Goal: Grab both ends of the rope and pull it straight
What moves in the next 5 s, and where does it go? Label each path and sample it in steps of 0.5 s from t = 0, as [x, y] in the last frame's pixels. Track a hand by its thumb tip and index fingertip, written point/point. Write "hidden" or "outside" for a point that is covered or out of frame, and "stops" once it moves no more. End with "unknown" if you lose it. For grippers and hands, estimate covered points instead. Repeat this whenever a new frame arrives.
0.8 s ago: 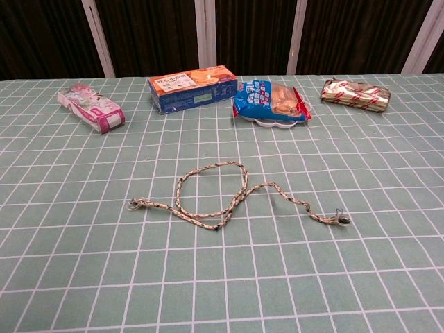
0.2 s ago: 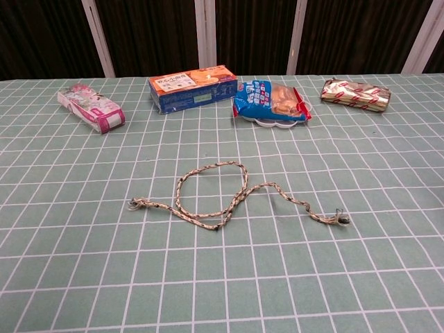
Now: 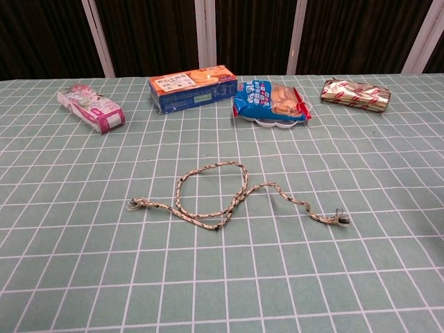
beige patterned rope: [234, 200] [234, 200] [232, 201] [232, 201] [232, 201] [232, 201] [233, 201] [235, 200] [239, 198] [243, 198] [245, 197]
left robot hand: outside outside outside outside outside outside outside [0, 177]/[21, 144] [67, 190]/[83, 164] [138, 205]/[147, 187] [151, 209]/[157, 196]
right robot hand: outside [357, 198]/[337, 169] [315, 230]/[303, 210] [321, 223]/[313, 209] [315, 221]/[311, 211] [316, 222]/[316, 215] [318, 222]/[319, 217] [327, 214]/[329, 209] [337, 208]/[339, 203] [346, 202]/[348, 197] [350, 197]/[353, 193]

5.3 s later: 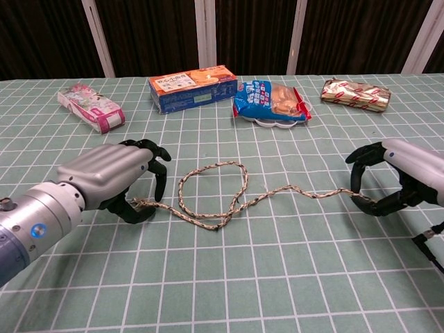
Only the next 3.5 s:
beige patterned rope: [246, 197] [248, 197] [247, 191] [240, 180] [227, 179] [225, 182] [223, 203] [223, 203]
left robot hand: [154, 209]/[157, 200] [156, 208]/[156, 202] [131, 189]/[131, 184] [84, 157]/[84, 152] outside outside outside outside
right robot hand: [352, 197]/[354, 192] [355, 196]/[358, 192] [375, 185]/[378, 181] [409, 164]/[412, 160] outside outside outside outside

